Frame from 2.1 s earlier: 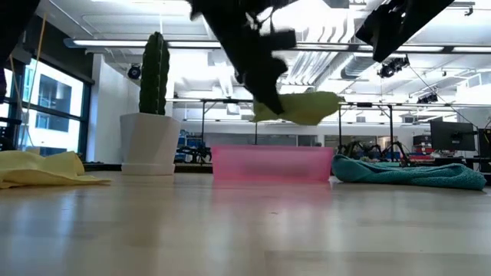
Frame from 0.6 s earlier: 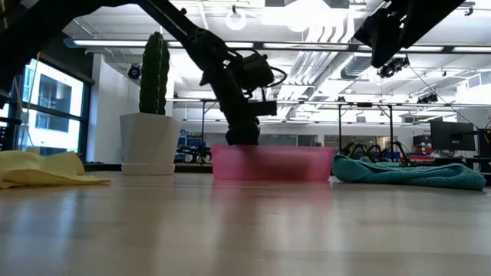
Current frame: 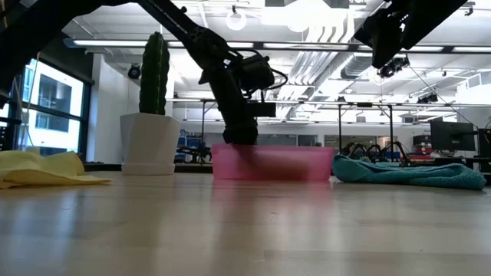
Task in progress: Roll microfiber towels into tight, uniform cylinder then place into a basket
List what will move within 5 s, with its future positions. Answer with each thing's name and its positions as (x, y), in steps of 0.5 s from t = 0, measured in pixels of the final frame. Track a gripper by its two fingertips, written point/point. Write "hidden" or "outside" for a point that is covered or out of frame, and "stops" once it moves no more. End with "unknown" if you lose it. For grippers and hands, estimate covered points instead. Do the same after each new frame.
teal microfiber towel: (404, 173) (404, 173) (404, 173) (404, 173) (404, 173) (397, 174) (387, 175) (381, 176) (381, 176) (381, 176) (311, 176)
robot's left gripper: (256, 156)/(256, 158) (250, 149)/(252, 151) (245, 117)/(249, 117) (213, 67)/(212, 64) outside outside outside outside outside (214, 62)/(209, 63) (173, 62)/(163, 60)
robot's right gripper: (403, 48)/(376, 65) (408, 50)/(381, 67) (434, 86)/(408, 94) (390, 110)/(380, 106) (394, 146)/(393, 140) (391, 170)/(402, 167) (387, 186)/(398, 185) (358, 163)/(365, 173) (319, 130)/(325, 143) (376, 168)/(378, 164) (319, 182)/(324, 186)

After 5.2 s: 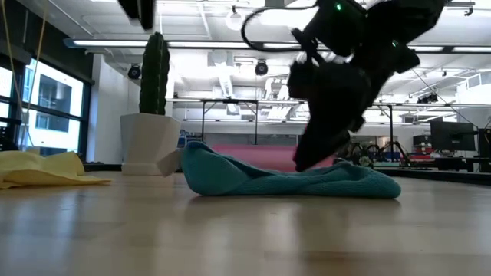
robot's left gripper: (148, 19)/(137, 10) outside (141, 30)/(138, 11) (188, 50)/(190, 37) (206, 55)/(208, 40) (205, 56)/(209, 39) (205, 56)/(209, 39) (205, 56)/(209, 39) (205, 56)/(209, 39) (205, 58)/(208, 42) (204, 59)/(207, 44)
robot's right gripper: (293, 160)/(296, 169) (283, 118)/(281, 130) (327, 150)/(320, 156) (351, 166)/(341, 164) (363, 166)/(342, 156) (340, 175)/(326, 155) (337, 166)/(325, 146) (334, 165)/(325, 146) (331, 161)/(323, 142) (336, 167)/(329, 147) (322, 157)/(321, 139)

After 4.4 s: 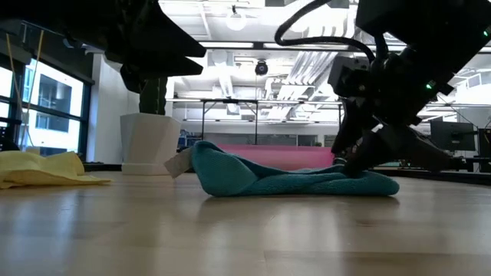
teal microfiber towel: (285, 177) (285, 176) (286, 177) (287, 176) (282, 166) (276, 156) (270, 149) (265, 142) (264, 142) (257, 129) (251, 114)
robot's left gripper: (205, 58)/(208, 42) (204, 59)/(207, 44) (204, 60)/(206, 43) (204, 59)/(205, 42) (203, 58)/(202, 41) (206, 57)/(205, 48) (231, 46)/(237, 27) (236, 66)/(255, 62) (220, 103)/(238, 104) (204, 141)/(215, 140) (216, 129)/(217, 129)
robot's right gripper: (339, 170)/(332, 151) (323, 157)/(321, 139) (326, 173)/(322, 153) (326, 180)/(324, 170) (321, 156)/(321, 156) (280, 57)/(280, 57) (266, 59)/(266, 59) (261, 68)/(261, 68) (261, 68)/(261, 68) (258, 39)/(258, 39) (273, 41)/(273, 41)

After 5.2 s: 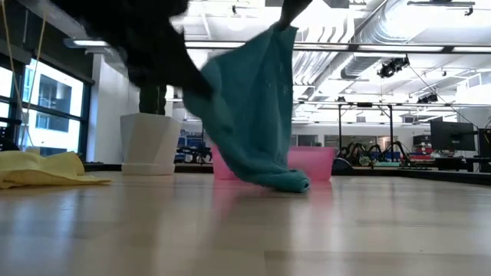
teal microfiber towel: (252, 107) (228, 79) (210, 74) (200, 93) (196, 79) (209, 92) (245, 120) (276, 126) (277, 121) (277, 109) (274, 106)
robot's left gripper: (214, 84)/(214, 83) outside outside (112, 15)/(112, 15) outside outside (129, 13)/(121, 11) (187, 27)/(183, 26) (257, 7)/(262, 2) (261, 32)/(263, 28) (266, 17)/(261, 7)
robot's right gripper: (278, 29)/(278, 29) outside outside (287, 6)/(287, 6) (296, 15)/(296, 15) (296, 19)/(296, 19) (297, 18)/(297, 18) (298, 16)/(298, 16) outside outside outside

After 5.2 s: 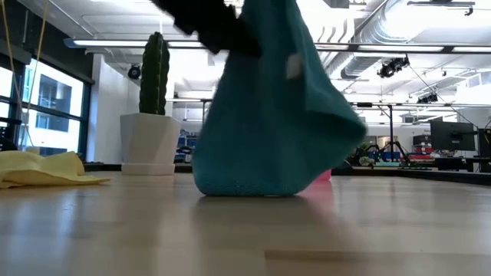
teal microfiber towel: (272, 107) (259, 89) (250, 91) (261, 93) (253, 97) (256, 103) (249, 92) (236, 101) (245, 94) (246, 85) (245, 54)
robot's left gripper: (264, 40)/(261, 32) (274, 45)/(276, 39) (265, 38)/(271, 35) (256, 53)/(265, 51) (267, 98)/(271, 98) (253, 80)/(253, 80) (178, 19)/(178, 19) (153, 13)/(153, 13) (175, 3)/(175, 3) outside outside
robot's right gripper: outside outside outside outside outside outside outside (325, 41)/(325, 41) (330, 11)/(330, 11) (318, 22)/(318, 22) (311, 13)/(311, 13)

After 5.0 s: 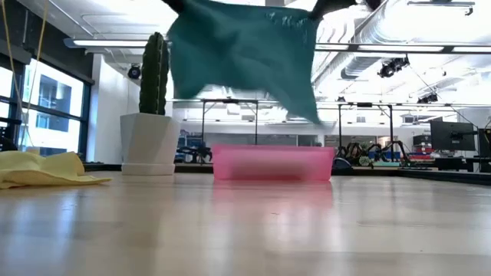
teal microfiber towel: (245, 54) (255, 79) (252, 83) (247, 91) (237, 104) (233, 131) (240, 164) (242, 172) (242, 174) (239, 184) (237, 188)
robot's left gripper: outside (182, 3)/(182, 3) outside (185, 5)/(185, 5) (128, 34)/(128, 34) (58, 68)/(58, 68) (94, 114)/(94, 114) (151, 120)/(151, 120) (139, 143)/(139, 143) (145, 146)/(145, 147) (151, 146)/(149, 148)
robot's right gripper: (311, 13)/(311, 13) outside outside (306, 6)/(306, 6) (353, 35)/(353, 35) (405, 82)/(405, 82) (371, 124)/(371, 124) (341, 138)/(341, 138) (336, 140)/(336, 140) (335, 140)/(333, 140) (334, 134)/(326, 134)

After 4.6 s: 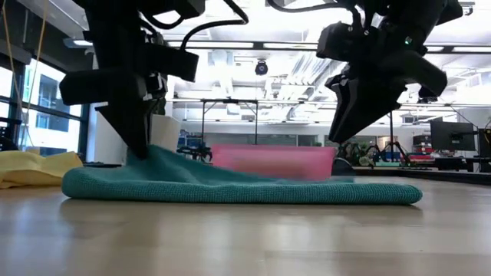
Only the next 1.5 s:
robot's left gripper: (146, 146)/(145, 148) (152, 145)/(150, 148) (166, 143)/(166, 143) (160, 105)/(158, 97)
robot's right gripper: (333, 140)/(329, 139) (338, 142)/(329, 141) (348, 180)/(337, 175) (355, 197)/(342, 194)

